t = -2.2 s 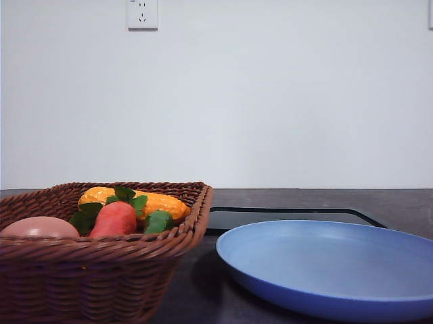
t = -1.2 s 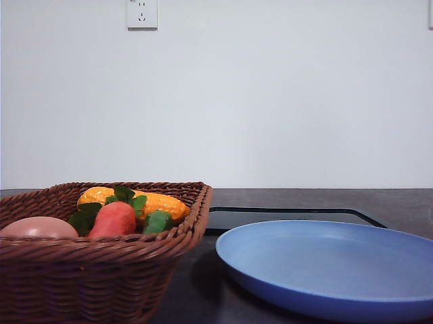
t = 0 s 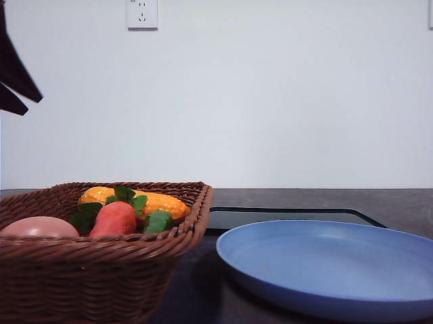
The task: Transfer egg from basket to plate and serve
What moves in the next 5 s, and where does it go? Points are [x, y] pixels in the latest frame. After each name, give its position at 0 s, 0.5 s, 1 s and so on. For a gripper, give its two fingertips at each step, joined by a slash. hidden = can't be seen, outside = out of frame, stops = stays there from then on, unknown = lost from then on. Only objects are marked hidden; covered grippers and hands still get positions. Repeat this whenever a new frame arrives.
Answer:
brown egg: [39, 235] [39, 235] [39, 235] [39, 235] [39, 235] [40, 235] [33, 226] [24, 214] [218, 1] hidden [298, 114]
blue plate: [337, 269] [337, 269] [337, 269] [347, 246] [370, 175] [375, 154] [373, 152] [370, 151] [335, 138] [319, 143] [319, 146]
robot's left gripper: [29, 112]/[46, 98] [31, 114]/[50, 97] [31, 114]/[50, 97] [31, 114]/[56, 90] [43, 136]/[52, 127] [46, 245]/[47, 252] [53, 260]/[55, 265] [29, 239]/[30, 240] [223, 18]/[225, 14] [322, 23]/[322, 23] [318, 133]/[321, 133]
robot's right gripper: outside [422, 231]/outside [414, 261]/[417, 263] [424, 228]/[424, 228] outside outside outside outside [418, 132]/[418, 132] [395, 137]/[395, 137] [395, 137]/[395, 137]

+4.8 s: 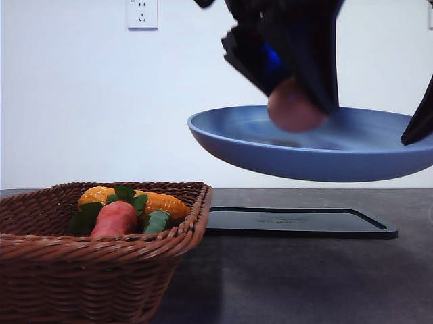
brown egg: [298, 105] [298, 127] [290, 140] [288, 177] [330, 193] [307, 197] [280, 203] [248, 200] [252, 200] stops
blue plate: [318, 143] [321, 150] [330, 169] [311, 201] [315, 201] [301, 203] [295, 211] stops
robot's left gripper: [321, 114]/[321, 114] [311, 141]/[331, 140] [297, 147]/[324, 145] [250, 25]/[273, 7] outside outside outside outside [88, 34]/[88, 34] [50, 44]/[50, 44] [22, 59]/[22, 59]
robot's right gripper: [395, 137]/[395, 137] [399, 142]/[399, 142] [422, 161]/[422, 161] [389, 199]/[389, 199] [376, 203]/[376, 203] [349, 208]/[349, 208] [339, 208]/[354, 218] [365, 179]/[369, 182] [362, 115]/[362, 115] [347, 64]/[347, 64] [347, 82]/[347, 82]

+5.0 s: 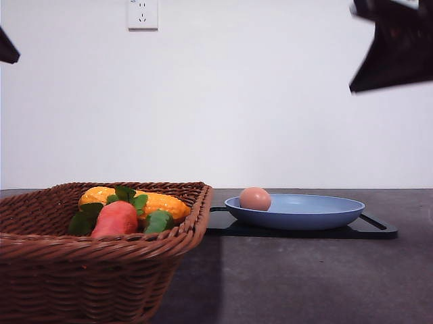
brown egg: [255, 200] [257, 200] [259, 199] [266, 199] [273, 198] [276, 198] stops
robot's left gripper: [22, 59]/[22, 59] [20, 64]/[20, 64] outside outside outside outside stops
robot's right gripper: [347, 82]/[347, 82] [347, 87]/[347, 87] [347, 87]/[347, 87] [347, 87]/[347, 87] [347, 87]/[347, 87] [347, 87]/[347, 87] [349, 87]/[349, 87] outside outside outside outside

